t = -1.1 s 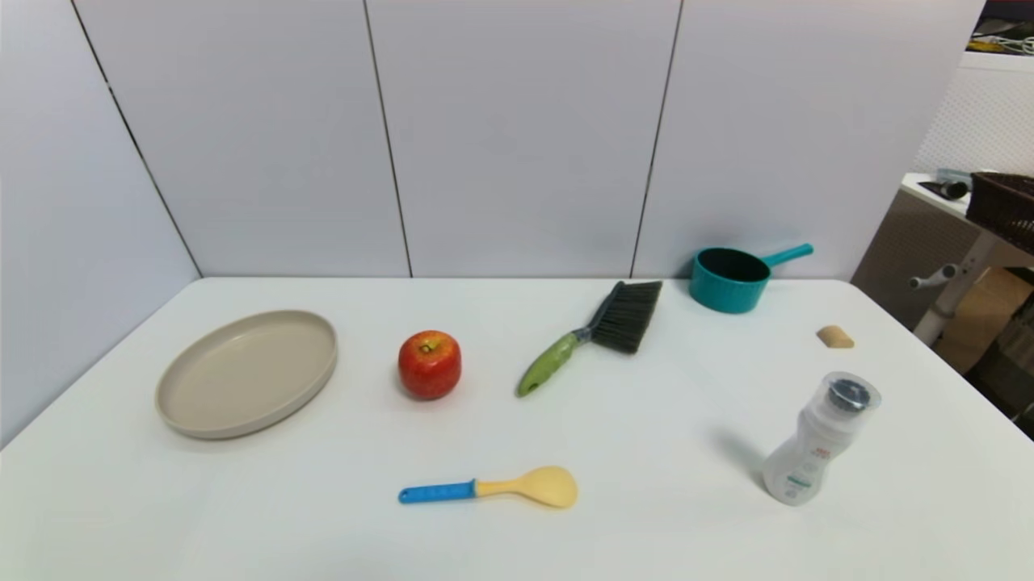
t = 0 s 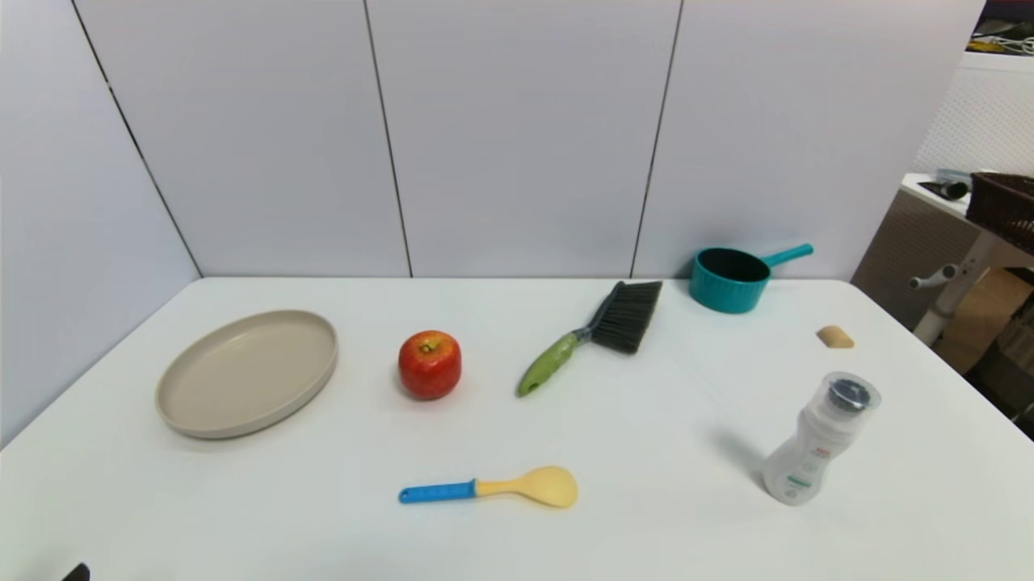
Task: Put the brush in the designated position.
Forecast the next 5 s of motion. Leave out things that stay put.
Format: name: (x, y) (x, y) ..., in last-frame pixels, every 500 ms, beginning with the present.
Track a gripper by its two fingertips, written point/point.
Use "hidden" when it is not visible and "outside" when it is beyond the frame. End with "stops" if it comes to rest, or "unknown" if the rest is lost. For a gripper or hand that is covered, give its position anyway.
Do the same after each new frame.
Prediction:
hand brush with green handle and black bristles: (593, 336) (593, 336) (593, 336) (593, 336) (593, 336) (593, 336) (593, 336) (593, 337) (595, 323) (599, 288) (570, 216)
robot's left gripper: outside/(89, 561) (221, 219)/(298, 280) (489, 229)/(544, 276) (525, 306)/(579, 343) (528, 314)/(580, 350) (552, 304)/(603, 338) (560, 330)/(594, 354) (563, 340)/(577, 350) (564, 334)/(576, 343) (570, 298)/(583, 306) (549, 221)/(562, 230)

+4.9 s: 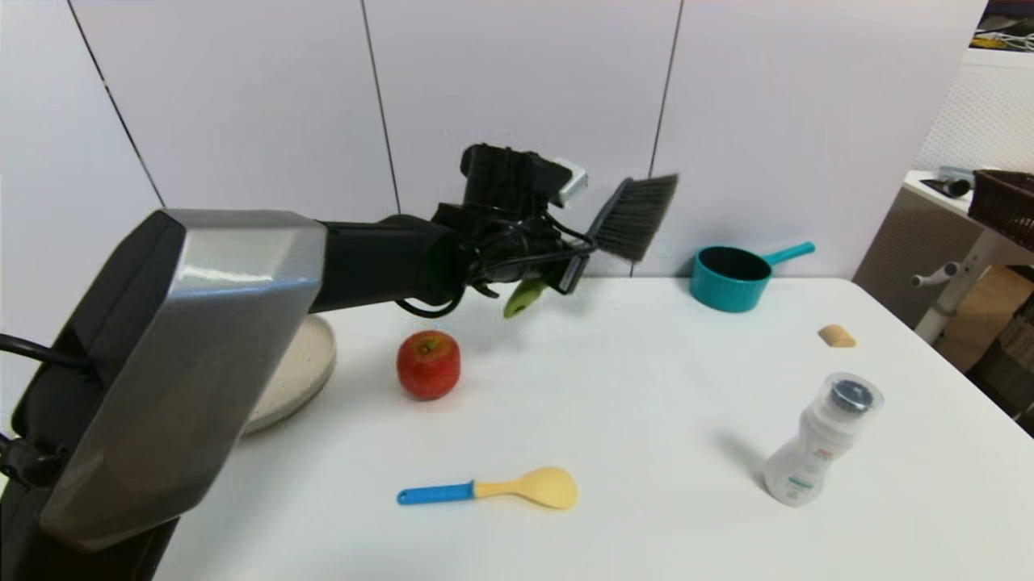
hand brush with green handle and black bristles: (596, 242) (497, 151) (394, 168) (320, 210) (303, 233) (306, 258) (311, 270) (321, 271) stops
robot's left gripper: (563, 247)/(576, 256) (467, 154)/(477, 166) (368, 169)/(374, 183) (290, 204)/(294, 219) (274, 228)/(278, 241) (288, 258)/(292, 270) (292, 268)/(296, 280) (290, 260)/(300, 292) (266, 219)/(282, 264) (139, 248)/(186, 302) outside/(111, 478)

